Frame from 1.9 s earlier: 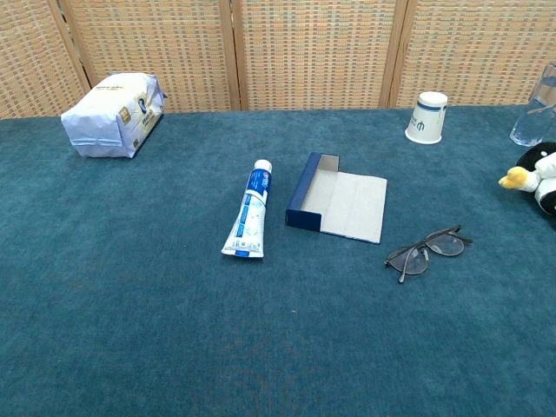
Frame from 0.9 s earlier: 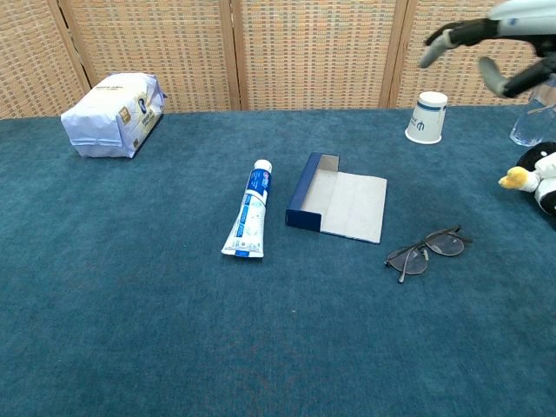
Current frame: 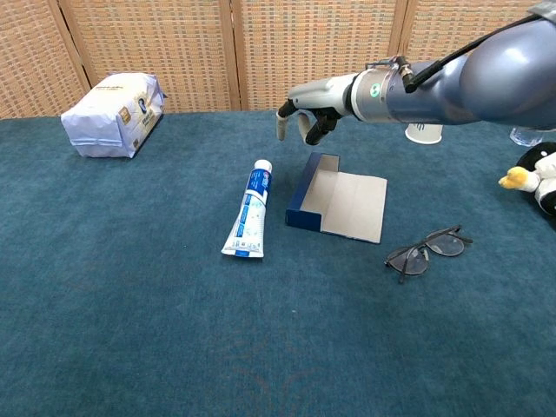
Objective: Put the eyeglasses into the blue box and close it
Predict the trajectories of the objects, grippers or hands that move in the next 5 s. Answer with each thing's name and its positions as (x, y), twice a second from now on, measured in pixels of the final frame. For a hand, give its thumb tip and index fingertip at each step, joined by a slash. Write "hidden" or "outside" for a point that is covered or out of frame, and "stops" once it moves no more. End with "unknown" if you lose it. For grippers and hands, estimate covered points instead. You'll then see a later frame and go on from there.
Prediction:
blue box: (337, 200) (337, 200) (345, 205) (357, 221) (365, 231) stops
eyeglasses: (427, 252) (427, 252) (427, 252) (434, 261) (438, 266) stops
five-fingered robot hand: (301, 117)/(281, 138) (310, 143)/(296, 161) (335, 148)/(323, 162) (366, 146)/(361, 166) (395, 141)/(383, 150) (438, 161)/(388, 122) (483, 234)/(405, 168) (465, 260)/(409, 216) (450, 269)/(413, 241) (445, 268)/(423, 249) (444, 264)/(434, 255)

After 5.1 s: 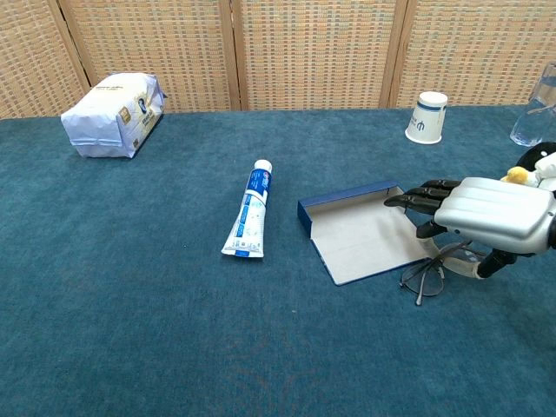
eyeglasses: (440, 269) (436, 265) (403, 232) (371, 226) (361, 224) (354, 220) (356, 223) stops
five-fingered robot hand: (444, 262)/(436, 256) (440, 261)/(434, 254) (407, 224)/(402, 219) (376, 219)/(372, 215) (367, 219)/(362, 214) (360, 216)/(356, 208) (362, 220)/(352, 204) (364, 224)/(350, 197) (394, 254)/(354, 212) (401, 272)/(350, 221) (395, 273)/(347, 222)

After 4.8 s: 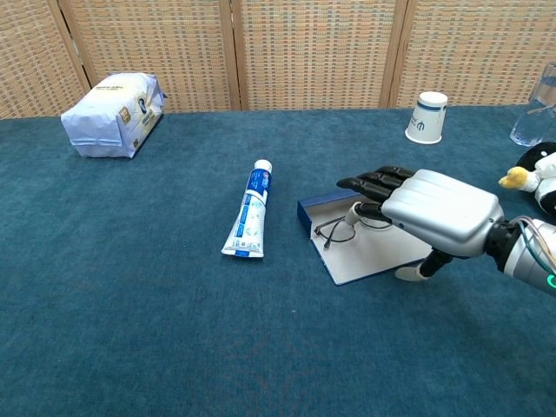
blue box: (365, 231) (365, 231) (363, 230) (362, 229) (359, 222) (349, 203) (344, 198) (345, 198) (362, 201) (404, 228) (441, 256)
eyeglasses: (357, 224) (357, 224) (356, 223) (354, 222) (352, 216) (345, 206) (343, 203) (345, 203) (359, 207) (399, 234) (435, 261)
five-fingered robot hand: (397, 274)/(348, 223) (392, 271)/(345, 220) (387, 268)/(343, 222) (385, 268)/(343, 227) (382, 261)/(343, 221) (371, 231)/(340, 190) (359, 213)/(333, 176) (361, 213)/(350, 196) (378, 210)/(372, 197) (428, 230)/(420, 218) (471, 253)/(457, 240)

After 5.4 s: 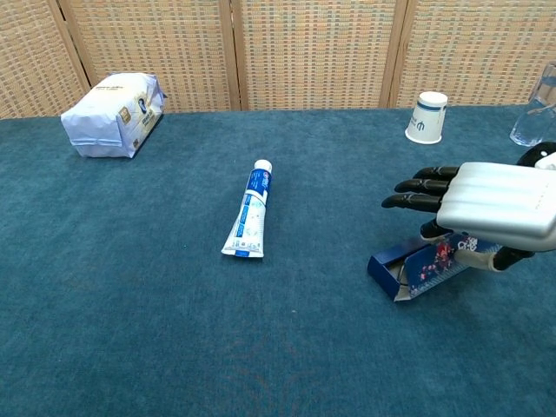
blue box: (434, 262) (426, 259) (427, 259) (426, 258) (426, 257) (426, 257) (426, 257) (426, 257) (425, 257) (423, 256) (420, 253)
five-fingered robot hand: (457, 255)/(435, 242) (428, 242)/(412, 235) (406, 238)/(379, 224) (399, 240)/(348, 210) (397, 238)/(339, 195) (414, 238)/(337, 172) (469, 261)/(373, 199) (468, 286)/(367, 229) (436, 287)/(344, 233) (417, 281)/(341, 235) (412, 277)/(351, 242)

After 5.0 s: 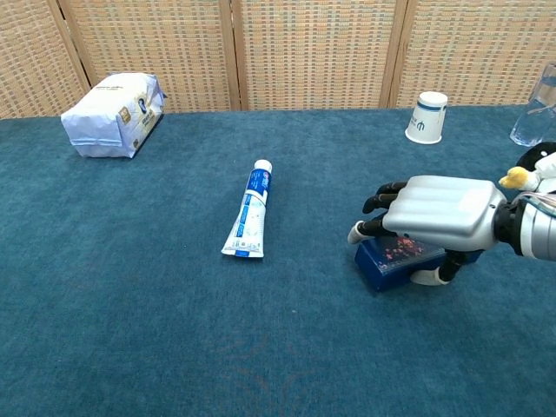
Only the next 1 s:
five-fingered robot hand: (412, 277)/(351, 242) (437, 274)/(346, 199) outside

